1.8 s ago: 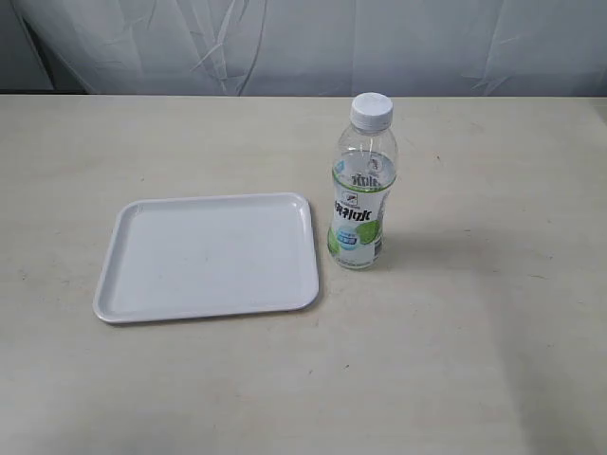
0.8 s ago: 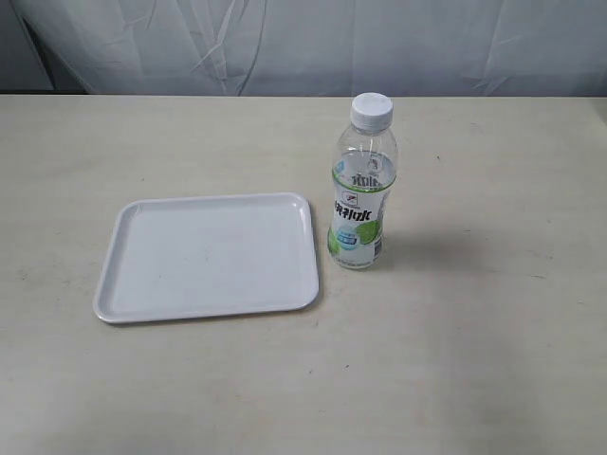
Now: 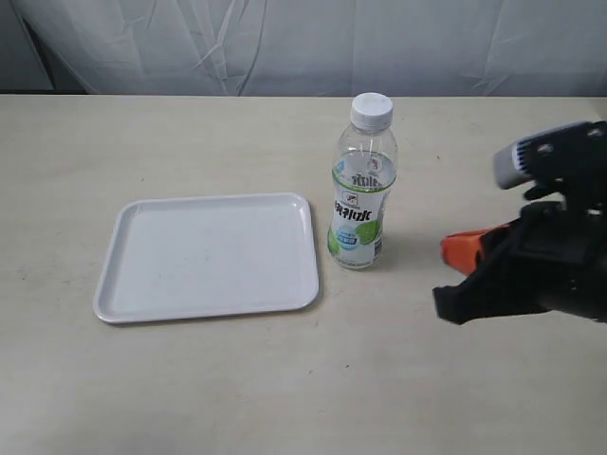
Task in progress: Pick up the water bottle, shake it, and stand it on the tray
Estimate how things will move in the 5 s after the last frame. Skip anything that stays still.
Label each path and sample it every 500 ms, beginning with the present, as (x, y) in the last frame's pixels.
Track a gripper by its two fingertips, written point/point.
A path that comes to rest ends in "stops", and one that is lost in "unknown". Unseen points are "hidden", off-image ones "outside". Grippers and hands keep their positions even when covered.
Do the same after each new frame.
clear water bottle with white cap: (362, 187) (362, 187) (362, 187) (359, 184) (347, 180) (355, 180) (359, 180) (351, 177) (339, 172) (363, 154) (314, 115)
robot's right gripper: (452, 245)/(452, 245) (362, 276)/(427, 247) (334, 242)/(410, 214) (313, 220)/(385, 192) (314, 206)/(372, 190) (317, 205)/(381, 191) (328, 205)/(391, 193) (317, 191)/(379, 178) (303, 177)/(353, 168) (345, 168)/(402, 157) (276, 110)/(345, 84)

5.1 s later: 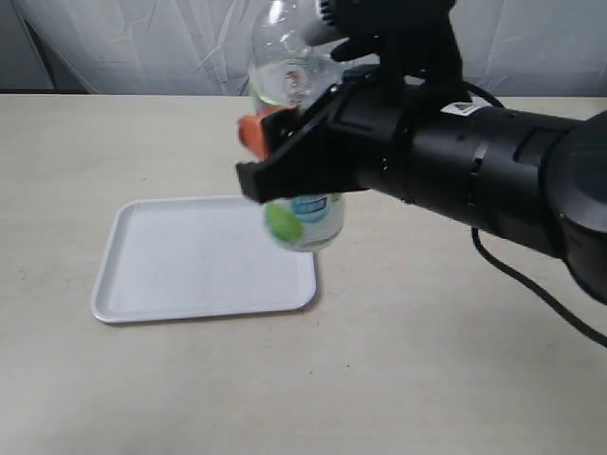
clear water bottle with white cap: (300, 106) (365, 83) (372, 80) (362, 151) (374, 99) (352, 167) (334, 173) (373, 130) (366, 96) (365, 21) (334, 17)
robot's right gripper: (256, 118)/(327, 91) (298, 85)/(370, 72) (276, 38)/(358, 18) (307, 189)/(373, 164) (308, 180)/(376, 155) (300, 145)/(372, 121) (282, 133)/(357, 111) (361, 97)/(440, 81) (295, 106)/(370, 77) outside outside

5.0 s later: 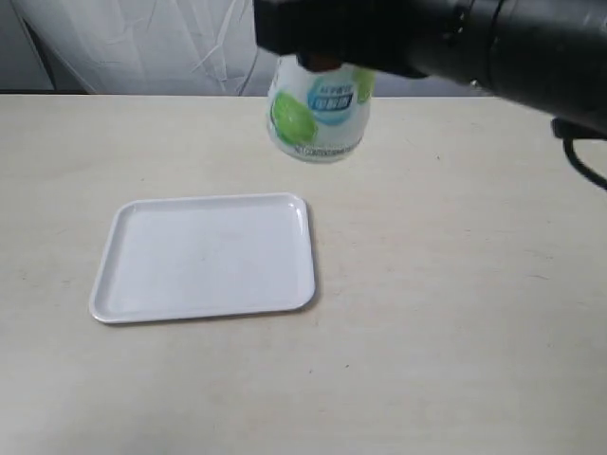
clear water bottle with white cap: (334, 17) (287, 81) (240, 145) (217, 145) (214, 169) (212, 176) (213, 177) stops
robot's right gripper: outside (221, 139)/(288, 106) (186, 166)/(237, 149) (173, 163)/(219, 138) (183, 192)/(222, 159) (177, 194)/(215, 160) (167, 202)/(215, 168) (204, 219)/(254, 189) (222, 232)/(270, 199) (302, 248)/(317, 235) (390, 256)/(390, 256)

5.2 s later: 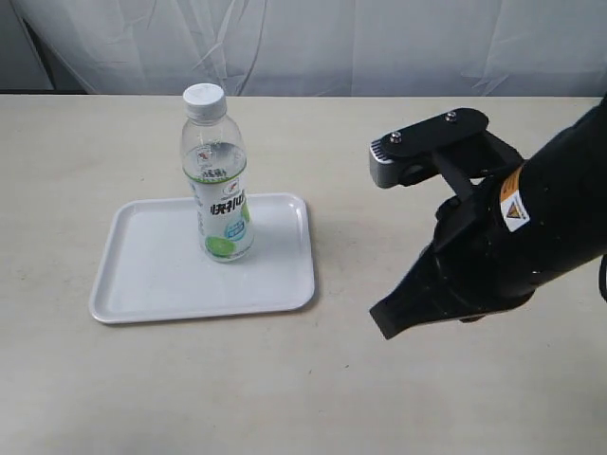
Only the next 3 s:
robot's right gripper: (423, 296)/(424, 296) (410, 251)/(410, 251) (560, 87)/(560, 87) outside outside outside outside

